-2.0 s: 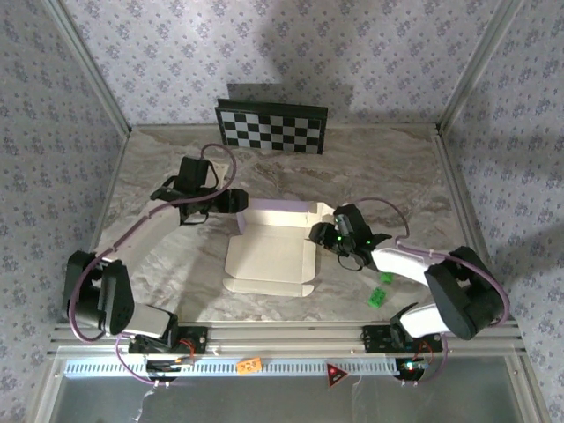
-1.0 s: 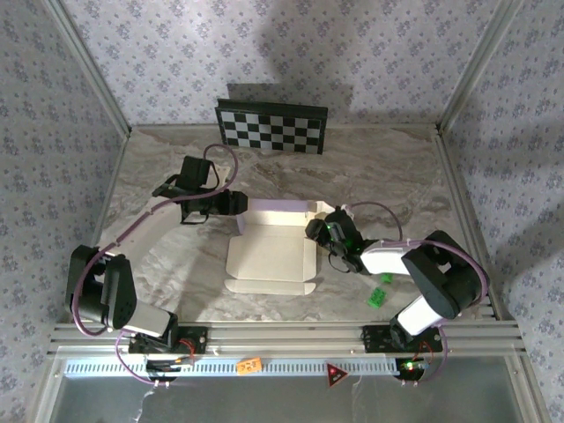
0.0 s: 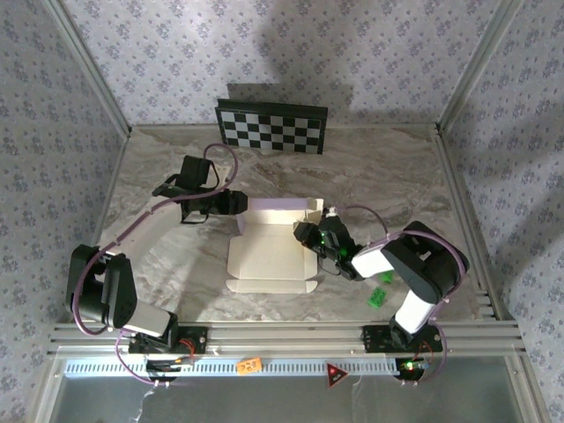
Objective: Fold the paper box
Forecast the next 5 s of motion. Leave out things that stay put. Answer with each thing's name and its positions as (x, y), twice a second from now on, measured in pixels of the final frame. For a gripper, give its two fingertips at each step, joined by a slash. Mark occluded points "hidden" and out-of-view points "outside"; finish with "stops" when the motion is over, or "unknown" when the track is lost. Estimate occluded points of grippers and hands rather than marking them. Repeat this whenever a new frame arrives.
lilac paper box: (274, 245) (273, 244) (273, 244) (273, 244) (273, 244) (272, 246) (275, 246) (286, 241) stops
robot's left gripper: (234, 204)/(246, 204) (233, 204)/(245, 204) (233, 204)/(245, 204) (233, 204)/(245, 204) (233, 204)/(245, 204) (234, 204)/(246, 205) (233, 211)/(246, 211) (238, 235)/(250, 234) (239, 221)/(252, 220) (249, 190)/(267, 189) (268, 191)/(285, 189)
robot's right gripper: (297, 229)/(302, 232) (300, 227)/(305, 230) (320, 218)/(332, 219) (319, 213)/(331, 212) (325, 212)/(326, 212) (308, 224)/(309, 224) (296, 221)/(296, 221) (287, 202)/(287, 202) stops

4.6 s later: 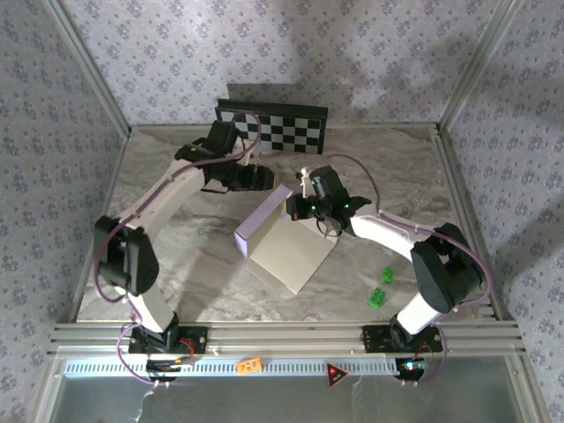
lilac paper box: (284, 241) (284, 242) (284, 242) (284, 243) (284, 243) (285, 244) (286, 246) (286, 249) (283, 253) stops
robot's left gripper: (254, 186)/(271, 185) (271, 192)/(288, 190) (272, 197)/(288, 196) (272, 197)/(287, 196) (272, 196)/(287, 196) (272, 198)/(286, 198) (274, 201)/(287, 200) (273, 202)/(287, 201) (270, 206)/(286, 205) (272, 208)/(288, 207) (268, 203)/(280, 203)
robot's right gripper: (286, 206)/(287, 206) (286, 206)/(286, 206) (285, 208)/(290, 208) (300, 201)/(314, 198) (292, 214)/(303, 206) (283, 204)/(289, 197) (282, 201)/(285, 198) (283, 203)/(285, 202) (283, 207)/(287, 205) (282, 211)/(291, 205) (287, 222)/(297, 215)

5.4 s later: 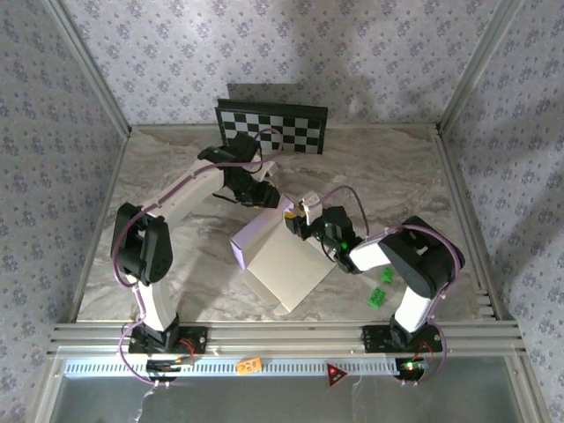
lilac paper box: (283, 255) (283, 255) (280, 252) (282, 253) (282, 253) (281, 250) (292, 251) (298, 250) (297, 252) (297, 253) (296, 258)
robot's left gripper: (267, 207)/(276, 207) (268, 206)/(275, 207) (269, 203)/(276, 204) (271, 207)/(279, 207) (269, 207)/(278, 208) (253, 186)/(272, 188) (236, 195)/(255, 197) (240, 238)/(257, 238) (251, 245)/(267, 245) (261, 251)/(276, 251) (269, 263)/(284, 263)
robot's right gripper: (286, 213)/(296, 206) (284, 203)/(288, 200) (287, 201)/(288, 200) (288, 219)/(294, 214) (289, 220)/(290, 220) (291, 217)/(291, 217) (307, 230)/(307, 230) (321, 232)/(322, 229) (299, 211)/(308, 198) (314, 192)/(336, 185) (318, 231)/(341, 229)

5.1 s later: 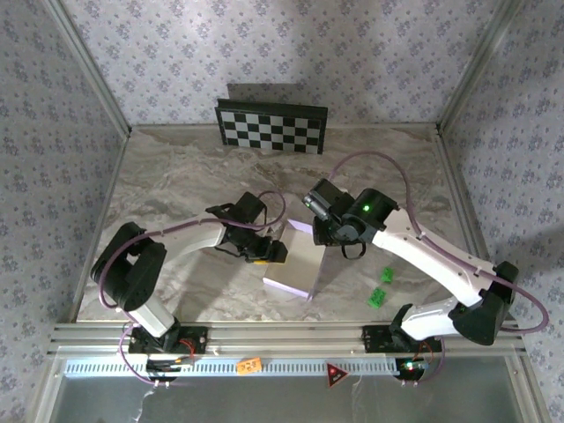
lilac paper box: (296, 259) (308, 259) (303, 247) (282, 238) (279, 232) (279, 232) (279, 232) (279, 232) (280, 233) (279, 230) (277, 223)
robot's left gripper: (269, 262)/(284, 262) (252, 233)/(268, 233) (214, 213)/(234, 211) (193, 212)/(218, 206) (203, 206)/(222, 204) (216, 206)/(233, 207) (224, 214)/(239, 217) (228, 218)/(240, 222) (234, 210)/(242, 214) (235, 214)/(238, 215) (237, 208)/(238, 209)
robot's right gripper: (322, 234)/(337, 234) (334, 229)/(335, 229) (304, 216)/(304, 215) (275, 206)/(275, 206) (274, 199)/(274, 181) (313, 186)/(334, 163) (342, 194)/(367, 186) (322, 212)/(333, 200) (317, 208)/(323, 199) (317, 207)/(319, 204) (316, 201)/(316, 201)

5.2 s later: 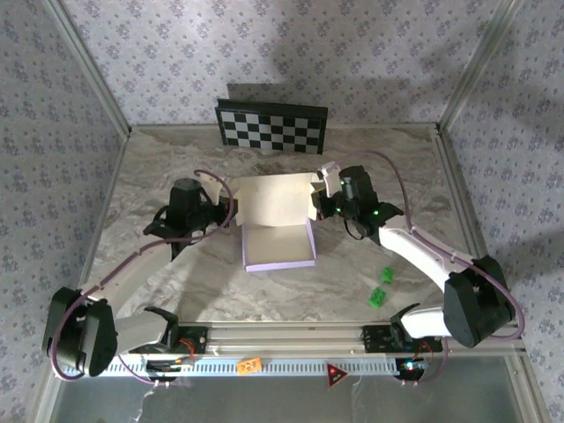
lilac paper box: (277, 220) (280, 204) (279, 197) (277, 199) (277, 205) (276, 214) stops
robot's left gripper: (236, 201)/(237, 201) (242, 182)/(243, 182) (241, 172)/(242, 172) (241, 178)/(241, 178) (242, 184)/(243, 184) (244, 203)/(245, 203) (237, 218)/(243, 219) (224, 217)/(235, 219) (254, 202)/(262, 204) (253, 207)/(260, 208) (248, 208)/(254, 208)
robot's right gripper: (314, 195)/(314, 195) (314, 181)/(315, 182) (308, 176)/(308, 176) (306, 181)/(306, 181) (307, 187)/(307, 187) (308, 203)/(308, 203) (309, 218)/(309, 218) (310, 222)/(310, 222) (308, 227)/(320, 227) (317, 223)/(331, 223) (305, 199)/(317, 199)

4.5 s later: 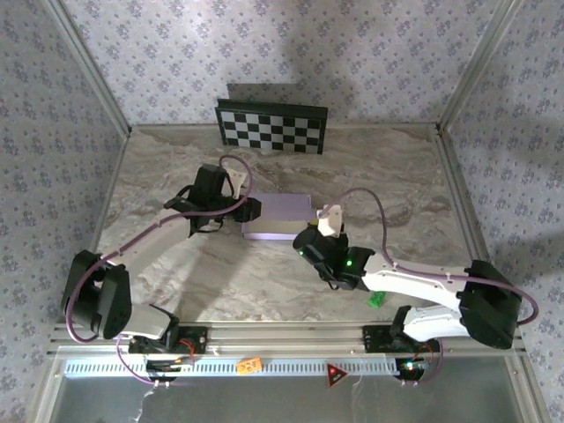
lilac paper box: (277, 217) (277, 217) (276, 219) (275, 221) (274, 222) (274, 222) (274, 222) (274, 222) (274, 222) (275, 233) (275, 261)
robot's left gripper: (253, 207)/(260, 208) (248, 208)/(254, 208) (250, 215)/(256, 215) (249, 228)/(254, 228) (249, 228)/(254, 227) (252, 219)/(255, 219) (252, 229)/(255, 229) (258, 204)/(261, 204) (258, 195)/(261, 194) (257, 203)/(259, 203) (253, 240)/(256, 240)
robot's right gripper: (317, 223)/(331, 223) (306, 199)/(317, 199) (302, 215)/(309, 215) (301, 224)/(308, 224) (299, 223)/(307, 223) (294, 221)/(298, 221) (296, 227)/(299, 227) (287, 204)/(290, 204) (293, 194)/(296, 195) (292, 198)/(294, 198) (287, 227)/(290, 227)

